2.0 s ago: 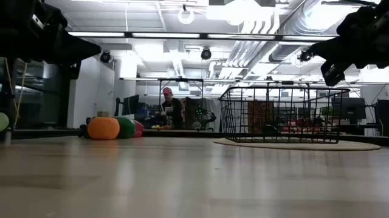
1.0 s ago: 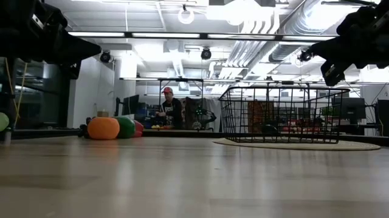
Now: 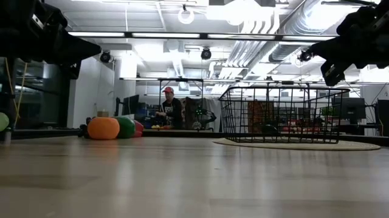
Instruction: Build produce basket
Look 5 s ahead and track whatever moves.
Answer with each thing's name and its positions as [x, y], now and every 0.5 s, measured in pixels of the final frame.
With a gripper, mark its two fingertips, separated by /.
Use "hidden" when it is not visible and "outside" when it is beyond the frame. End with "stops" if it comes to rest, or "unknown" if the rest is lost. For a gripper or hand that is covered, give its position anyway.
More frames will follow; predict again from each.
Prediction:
orange fruit: [103, 128] [103, 128] [103, 128] [103, 128] [103, 128] [105, 128] [106, 128] [108, 127] [101, 127] [95, 128] [96, 128]
robot's left gripper: [101, 51]/[100, 51] [101, 50]/[101, 50] [110, 17]/[110, 13] [107, 45]/[116, 36] [101, 89]/[115, 88] [97, 116]/[111, 119] [105, 120]/[120, 124] [107, 120]/[117, 123] [110, 118]/[115, 120] [116, 104]/[117, 104] [104, 93]/[111, 94]

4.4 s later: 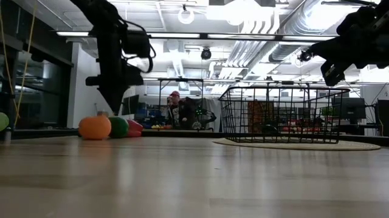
orange fruit: [95, 128] [96, 128] [97, 128] [99, 128] [100, 128] [105, 128] [138, 107] [173, 47] [168, 7] [164, 1] [164, 1]
robot's left gripper: [115, 110]/[116, 110] [107, 92]/[113, 92] [95, 107]/[104, 109] [96, 120]/[106, 123] [96, 126]/[103, 130] [101, 128]/[108, 130] [119, 127]/[127, 128] [176, 48]/[184, 28] [164, 14]/outside [163, 8]/outside [163, 9]/outside
robot's right gripper: [310, 49]/[310, 49] [310, 49]/[310, 49] [310, 49]/[310, 49] [310, 49]/[310, 49] [310, 49]/[310, 49] [310, 49]/[310, 49] [310, 49]/[310, 49] [310, 49]/[310, 49] [310, 49]/[310, 49] [304, 44]/[304, 44] [304, 18]/[304, 19]

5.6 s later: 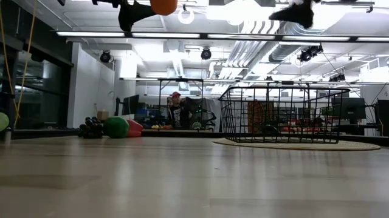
orange fruit: [163, 2] [166, 1] hidden hidden hidden hidden hidden [263, 32] [281, 82] [283, 118] [283, 125]
robot's left gripper: [163, 10]/outside [163, 11]/outside [172, 12]/outside outside outside [177, 1]/outside [156, 22]/outside outside stops
robot's right gripper: outside/[265, 18] outside/[220, 7] outside outside outside outside outside [260, 28]/[271, 40] [272, 92]/[293, 93] [273, 130]/[294, 126] [273, 135]/[298, 130]

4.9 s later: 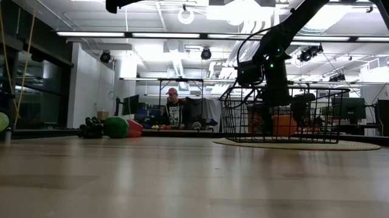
robot's right gripper: [273, 135]/[296, 130] [272, 135]/[297, 131] [275, 135]/[299, 130] [272, 135]/[299, 131] [263, 102]/[286, 103] [268, 21]/[285, 35] outside/[279, 20] outside/[271, 10] outside outside outside

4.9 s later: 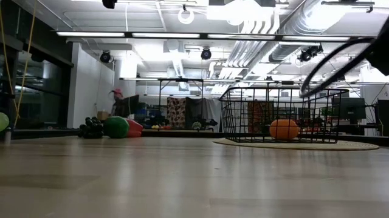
green pear: hidden hidden hidden hidden hidden [250, 57] [263, 113] [261, 120] [259, 124] stops
robot's right gripper: outside outside outside/[370, 23] outside outside [254, 73]/[271, 77] [249, 116]/[269, 116] [249, 123]/[269, 123] [246, 126]/[271, 126] [246, 107]/[270, 109] outside/[246, 21]

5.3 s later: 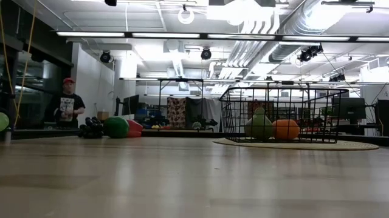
green bell pepper: [115, 127] [115, 127] [115, 127] [115, 127] [115, 127] [115, 127] [115, 127] [122, 117] [142, 23] hidden hidden
robot's left gripper: outside outside [106, 87]/[132, 82] [106, 111]/[131, 106] [104, 128]/[128, 122] [105, 132]/[128, 126] [100, 130]/[122, 126] [110, 125]/[126, 121] [151, 34]/[158, 20] outside outside
robot's right gripper: outside outside outside/[250, 2] outside/[251, 4] outside/[252, 6] outside/[252, 7] outside/[252, 7] outside/[252, 7] outside/[252, 7] stops

